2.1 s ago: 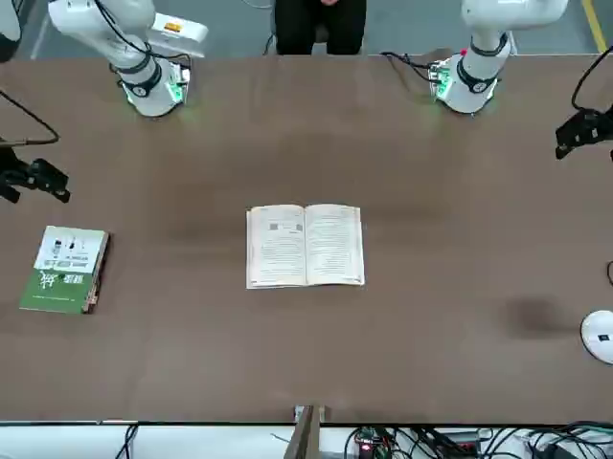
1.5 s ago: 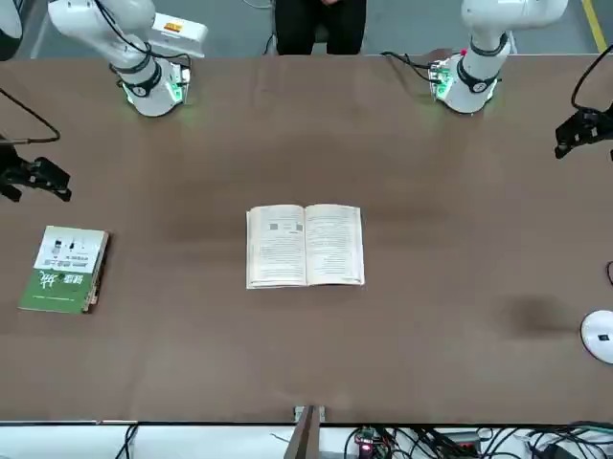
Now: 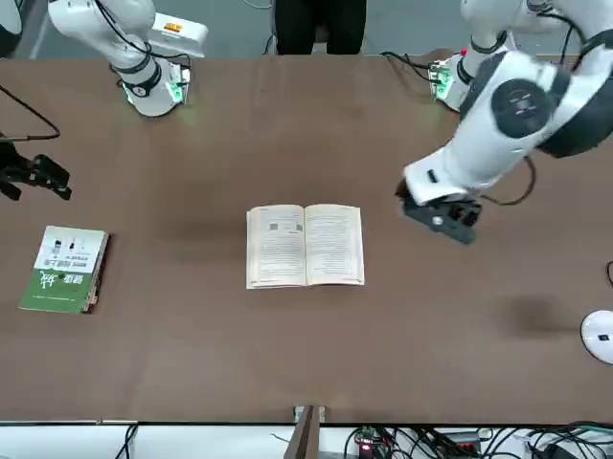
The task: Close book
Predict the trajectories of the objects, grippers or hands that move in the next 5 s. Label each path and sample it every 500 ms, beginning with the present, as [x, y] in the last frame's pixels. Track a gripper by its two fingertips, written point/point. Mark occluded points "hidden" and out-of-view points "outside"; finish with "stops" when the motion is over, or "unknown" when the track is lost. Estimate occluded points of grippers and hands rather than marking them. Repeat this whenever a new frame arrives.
left gripper: [68, 197]/[17, 198] [76, 208]/[26, 208] [96, 230]/[50, 230] [122, 255]/[84, 255] [144, 264]/[118, 262] [177, 263]/[159, 263] [205, 261]/[192, 263] [223, 258]/[212, 261] [233, 255]/[223, 259] [240, 254]/[231, 259] [246, 255]/[236, 259]
right gripper: [400, 200]/[450, 210] [374, 220]/[430, 234] [354, 231]/[412, 252] [343, 238]/[399, 265] [338, 247]/[391, 279] [331, 254]/[381, 289] [326, 258]/[373, 295] [324, 260]/[367, 297] [325, 262]/[365, 294] [325, 265]/[363, 292] [325, 267]/[361, 290]

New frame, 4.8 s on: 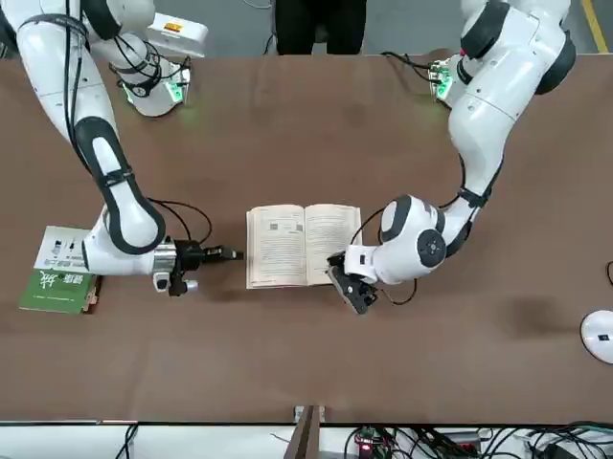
left gripper: [243, 255]/[234, 259] [250, 255]/[240, 259] [254, 256]/[245, 260] [255, 258]/[248, 262] [258, 257]/[252, 261] [258, 257]/[253, 261] stops
right gripper: [326, 267]/[362, 291] [324, 267]/[359, 288] [322, 267]/[357, 286] [321, 268]/[355, 285] [317, 265]/[349, 281] [316, 264]/[347, 279] [315, 264]/[345, 278] [315, 263]/[344, 276] [316, 261]/[342, 273] [316, 257]/[340, 270] [317, 255]/[339, 268]

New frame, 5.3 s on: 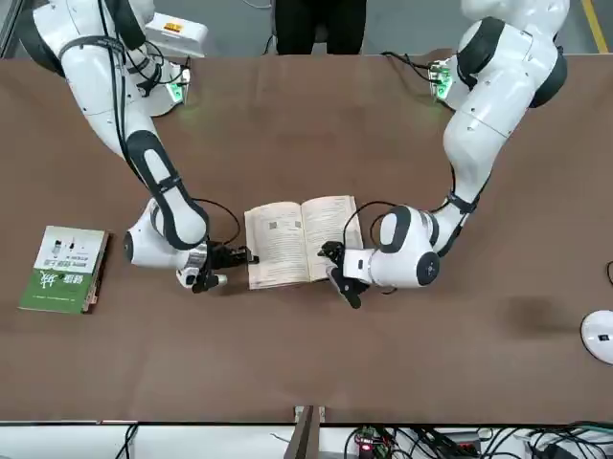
right gripper: [318, 253]/[339, 266] [319, 251]/[339, 264] [318, 249]/[338, 262] [316, 246]/[336, 260] [315, 244]/[335, 259] [315, 244]/[334, 258] [313, 244]/[333, 257] [313, 243]/[332, 256] [315, 242]/[332, 254] stops

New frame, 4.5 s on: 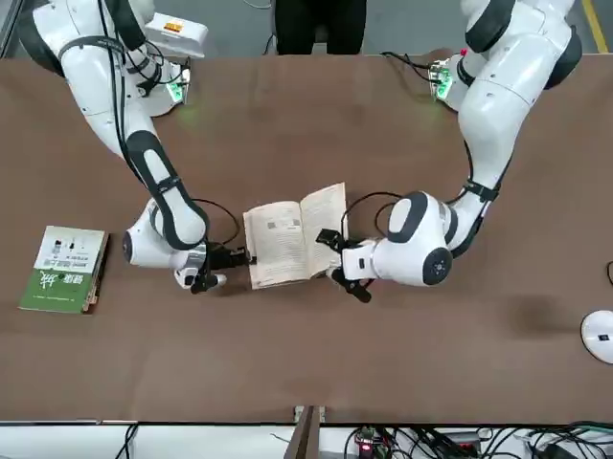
white paperback book with blue title: [298, 238] [297, 238] [296, 238] [295, 238] [293, 238] [292, 239] [290, 239] [289, 239] [288, 239] stops
right gripper: [316, 240]/[332, 253] [314, 238]/[330, 252] [312, 237]/[329, 251] [310, 235]/[327, 251] [306, 233]/[323, 249] [302, 231]/[320, 248] [298, 229]/[317, 247] [294, 227]/[314, 246] [291, 225]/[311, 244] [286, 224]/[308, 243] [282, 222]/[304, 241]

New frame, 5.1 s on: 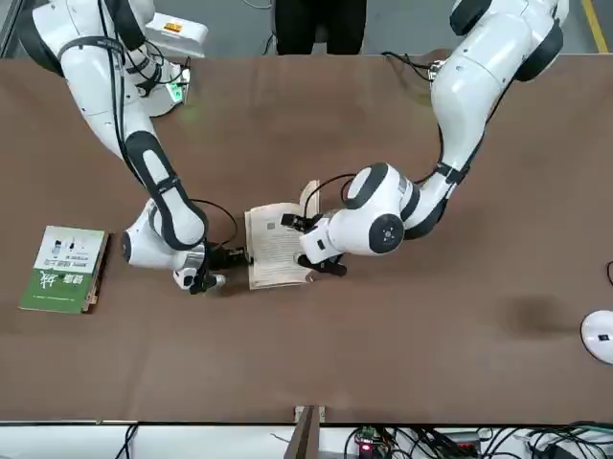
left gripper: [253, 260]/[253, 263] [253, 260]/[253, 263] [252, 261]/[251, 263] [250, 261]/[248, 264] [243, 263]/[241, 265] [237, 264]/[233, 266] [214, 264]/[209, 266] [185, 265]/[178, 268] [165, 269]/[153, 274] [145, 278]/[128, 281] [125, 286]/[103, 288]
right gripper: [282, 222]/[304, 241] [277, 221]/[299, 240] [271, 219]/[294, 238] [269, 219]/[293, 237] [277, 223]/[309, 238] [285, 228]/[324, 240] [298, 232]/[343, 243] [322, 235]/[372, 245] [358, 238]/[412, 246] [407, 239]/[463, 245] [456, 241]/[513, 245]

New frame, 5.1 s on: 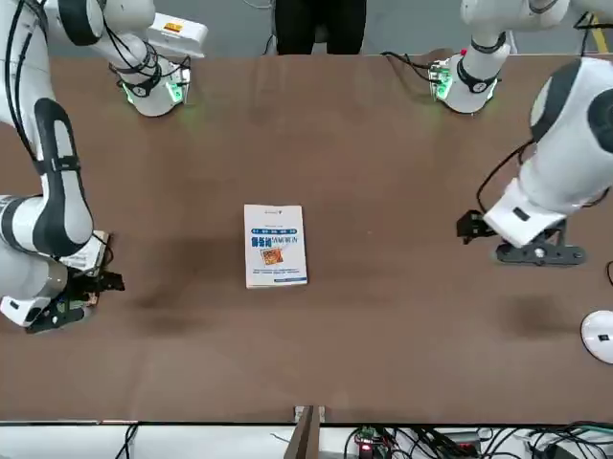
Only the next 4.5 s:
left gripper: [124, 286]/[101, 288] [98, 285]/[63, 289] [75, 271]/[30, 276] [64, 243]/[16, 247] [57, 213]/[8, 218] [52, 186]/[1, 190] [54, 180]/[3, 183] stops
right gripper: [465, 241]/[522, 245] [488, 225]/[545, 229] [510, 208]/[565, 211] [546, 199]/[597, 201] [567, 188]/[611, 190] [574, 173]/[611, 175] [573, 170]/[611, 172] [565, 170]/[610, 173] [553, 171]/[603, 175] [544, 172]/[598, 176]

